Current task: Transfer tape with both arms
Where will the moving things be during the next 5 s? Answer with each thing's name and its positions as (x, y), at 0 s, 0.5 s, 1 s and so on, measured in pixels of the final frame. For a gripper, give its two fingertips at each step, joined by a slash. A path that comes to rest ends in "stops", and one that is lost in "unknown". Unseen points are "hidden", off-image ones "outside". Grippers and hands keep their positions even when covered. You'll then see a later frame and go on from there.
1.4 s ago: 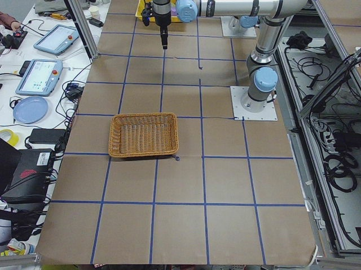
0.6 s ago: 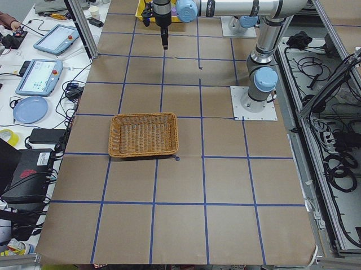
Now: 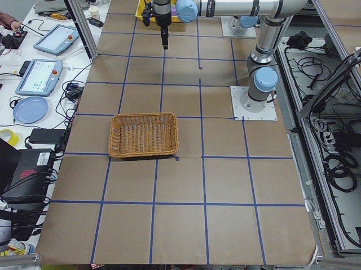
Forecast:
robot's right gripper: outside outside outside outside outside (169, 5)/(164, 0) (168, 6)/(167, 5) outside outside (150, 20)/(149, 18) (146, 41)/(146, 39)

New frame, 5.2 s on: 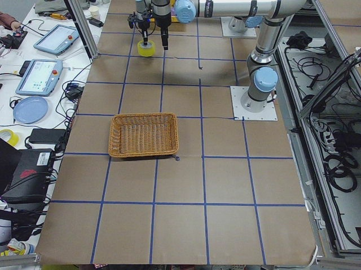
yellow tape roll: (146, 48) (147, 52) (148, 55) (148, 55) (148, 55) (148, 55) (148, 55) (148, 55) (148, 55) (148, 54) (148, 62)
robot's left gripper: (166, 50)/(166, 38) (166, 50)/(166, 38) (166, 50)/(165, 38) (164, 49)/(164, 37) (159, 44)/(161, 32) (151, 48)/(153, 37) (146, 57)/(148, 46) (145, 61)/(147, 51) (146, 64)/(148, 54) (147, 61)/(147, 59) (145, 62)/(145, 59)
robot's right gripper: (147, 46)/(147, 44) (149, 50)/(148, 47) (148, 42)/(147, 34) (155, 12)/(155, 4) outside outside stops

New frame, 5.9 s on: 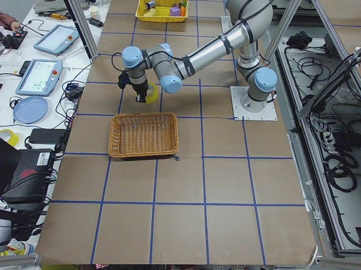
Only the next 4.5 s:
yellow tape roll: (149, 93) (150, 112) (151, 131) (152, 136) stops
robot's left gripper: (144, 101)/(145, 98) (151, 132)/(153, 129) (148, 145)/(149, 141) (139, 130)/(143, 117) (144, 92)/(145, 78) (159, 61)/(158, 49) (168, 52)/(167, 40) (167, 49)/(167, 37) (167, 50)/(167, 38) (168, 53)/(168, 41)

